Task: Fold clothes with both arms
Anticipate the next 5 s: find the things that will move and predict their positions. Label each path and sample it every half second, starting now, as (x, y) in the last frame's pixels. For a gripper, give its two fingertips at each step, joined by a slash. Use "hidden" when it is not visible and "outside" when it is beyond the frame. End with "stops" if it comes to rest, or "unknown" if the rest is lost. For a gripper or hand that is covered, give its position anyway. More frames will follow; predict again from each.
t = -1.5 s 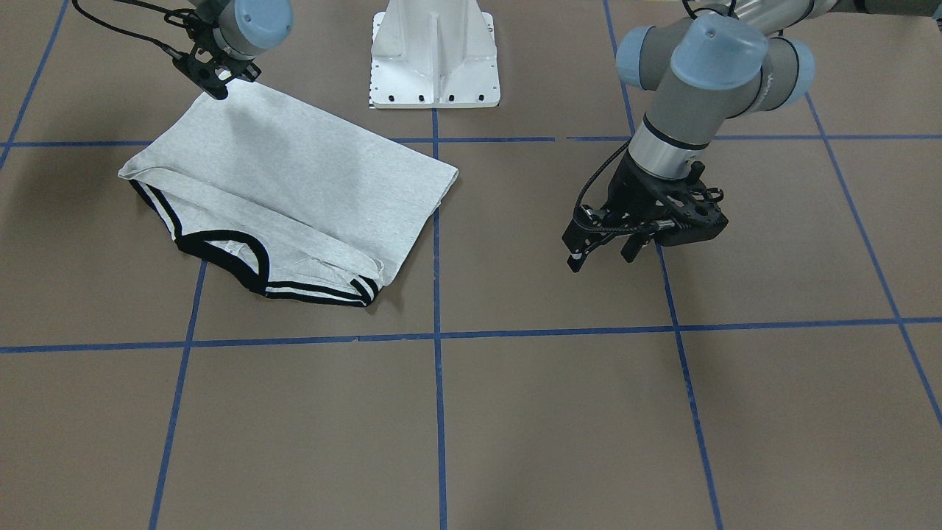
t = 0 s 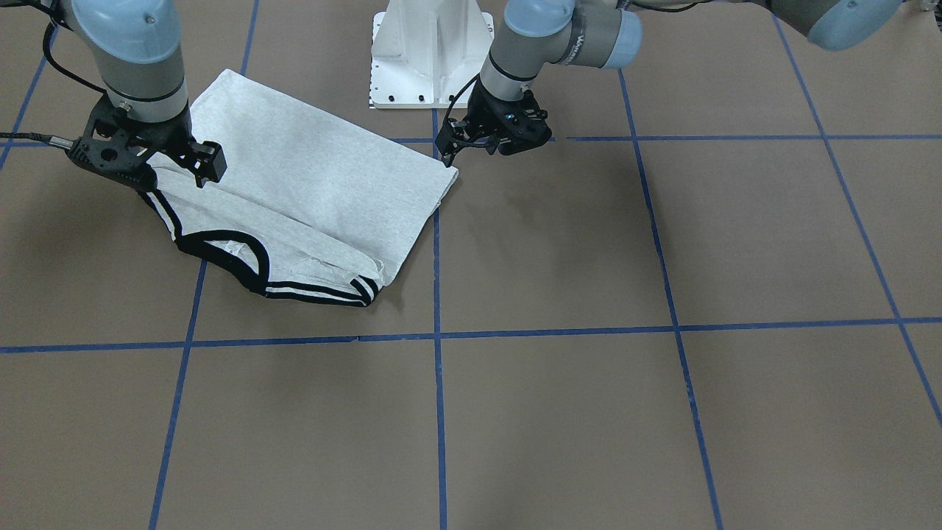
grey shirt with black trim: (289, 194) (289, 194) (289, 194) (289, 194) (289, 194) (306, 202) (326, 211) (346, 220) (382, 255) (406, 283) (410, 295)
robot's left gripper: (480, 154)/(440, 166) (463, 168)/(425, 181) (458, 170)/(425, 181) (459, 170)/(429, 180) (456, 173)/(437, 180) (449, 171)/(448, 172) (455, 173)/(454, 173) (493, 234)/(492, 234) (526, 308)/(525, 308) (541, 379)/(540, 380) (523, 427)/(522, 427)
robot's right gripper: (204, 184)/(139, 162) (215, 189)/(150, 171) (211, 194)/(148, 174) (210, 194)/(146, 174) (209, 195)/(145, 174) (206, 196)/(142, 176) (208, 198)/(143, 180) (221, 207)/(156, 193) (230, 207)/(165, 197) (236, 208)/(172, 200) (241, 208)/(178, 200)

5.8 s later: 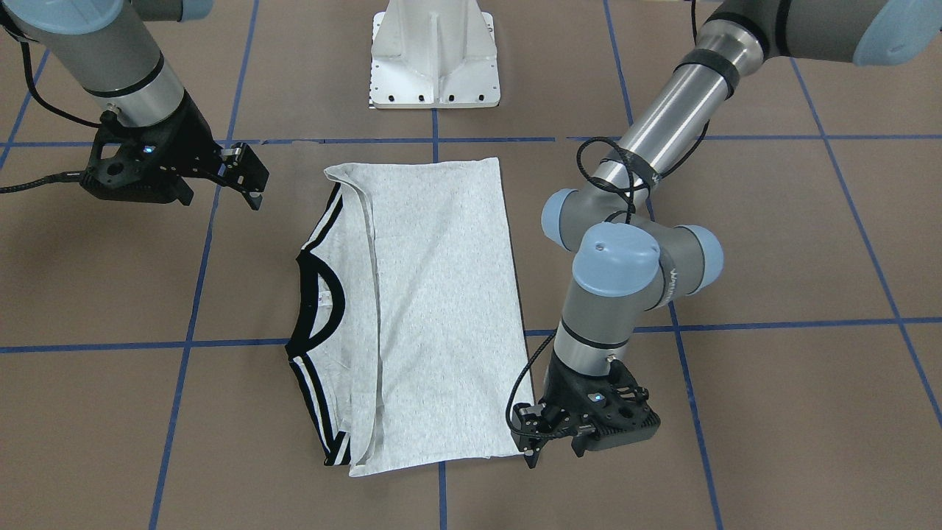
robot's left gripper: (586, 447)/(535, 457) (635, 372)/(577, 377) (654, 274)/(595, 274) (653, 241)/(594, 240) (651, 241)/(593, 240) (645, 240)/(587, 239) (639, 239)/(581, 237) (631, 236)/(573, 234) (621, 233)/(564, 230) stops
robot's right gripper: (263, 206)/(199, 203) (312, 198)/(251, 200) (362, 209)/(306, 213) (377, 201)/(326, 210) (376, 201)/(328, 211) (373, 203)/(325, 212) (367, 204)/(320, 213) (345, 203)/(296, 213) (305, 192)/(255, 202) (337, 204)/(286, 215) (372, 242)/(321, 253)

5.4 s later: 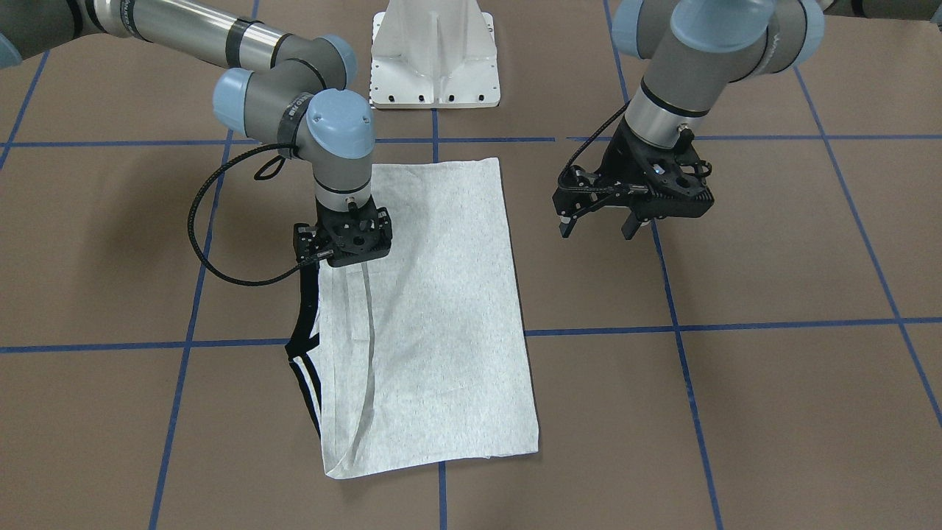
robot's left gripper: (622, 237)/(565, 234) (619, 242)/(562, 239) (616, 242)/(559, 238) (590, 230)/(535, 227) (562, 220)/(510, 218) (558, 213)/(505, 209) (556, 212)/(503, 207) (559, 211)/(506, 208) (539, 179)/(493, 182) (517, 153)/(477, 162) (514, 158)/(478, 167)
robot's right gripper: (367, 255)/(317, 266) (346, 264)/(295, 275) (308, 275)/(252, 288) (315, 256)/(258, 272) (356, 280)/(300, 299) (363, 331)/(307, 347) (336, 352)/(280, 368) (329, 353)/(271, 371) (332, 303)/(275, 322) (321, 246)/(266, 264) (319, 233)/(264, 251)

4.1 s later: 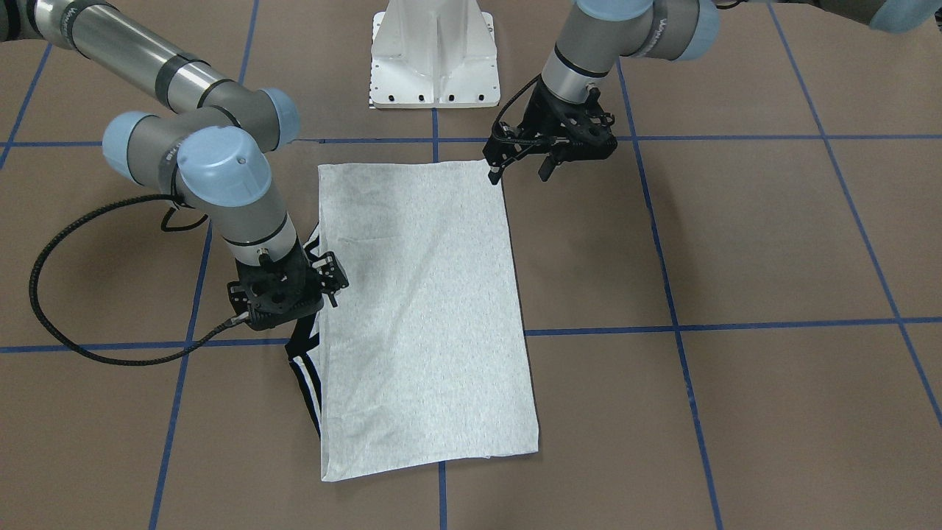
robot's left gripper: (531, 170)/(487, 175) (515, 152)/(476, 162) (513, 159)/(478, 168) (501, 162)/(478, 169) (499, 164)/(476, 171) (493, 167)/(479, 170) (485, 168)/(483, 168) (482, 164)/(480, 164) stops
robot's right gripper: (330, 285)/(274, 304) (319, 240)/(264, 258) (319, 233)/(264, 250) (317, 234)/(262, 251) (316, 235)/(260, 252) (315, 236)/(259, 252) (315, 235)/(259, 252) (330, 221)/(275, 228) (357, 195)/(311, 185) (370, 170)/(328, 154) (368, 174)/(327, 157)

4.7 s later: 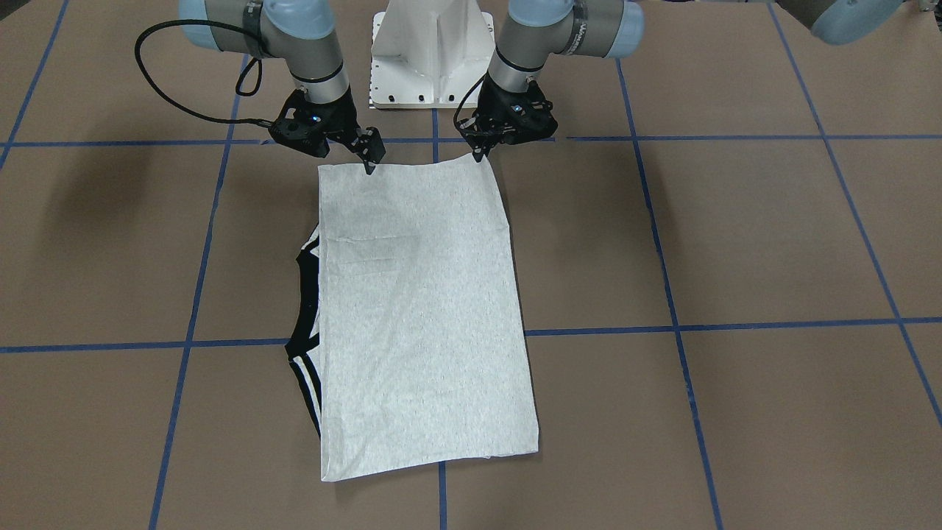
grey shirt with black trim: (417, 317) (417, 317) (417, 317) (415, 315) (412, 311) (415, 276) (418, 237) (421, 197) (422, 210) (424, 233) (426, 254)
robot's left gripper: (478, 158)/(476, 159) (477, 158)/(475, 158) (476, 158)/(475, 158) (476, 157)/(474, 158) (476, 157)/(474, 158) (478, 146)/(476, 147) (480, 94)/(478, 94) (490, 43)/(487, 43) (498, 60)/(496, 60) (508, 125)/(505, 125) (515, 193)/(513, 193)
robot's right gripper: (369, 170)/(328, 154) (367, 178)/(327, 161) (364, 184)/(324, 166) (360, 184)/(331, 171) (351, 178)/(346, 176) (356, 167)/(351, 165) (352, 115)/(348, 114) (352, 64)/(347, 63) (356, 103)/(352, 101) (354, 161)/(350, 159) (363, 205)/(359, 203)

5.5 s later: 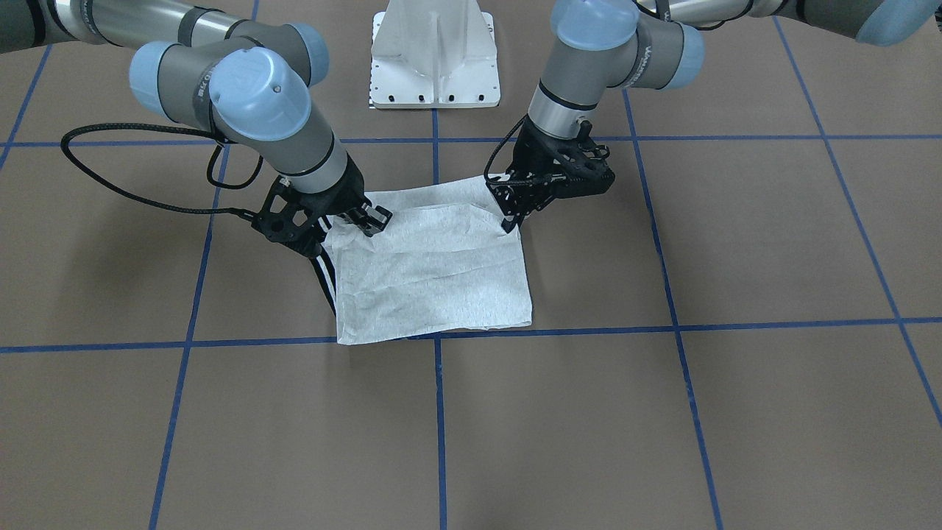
robot's left gripper: (510, 233)/(508, 233) (525, 246)/(517, 248) (562, 256)/(521, 265) (569, 248)/(524, 245) (557, 243)/(525, 233) (533, 232)/(503, 223) (513, 222)/(483, 212) (501, 211)/(471, 200) (496, 198)/(466, 188) (508, 185)/(478, 175) (513, 174)/(484, 162)
robot's right gripper: (371, 235)/(367, 233) (366, 265)/(339, 249) (367, 275)/(320, 248) (331, 290)/(281, 266) (236, 302)/(179, 286) (185, 306)/(123, 294) (179, 306)/(117, 294) (174, 301)/(113, 288) stops

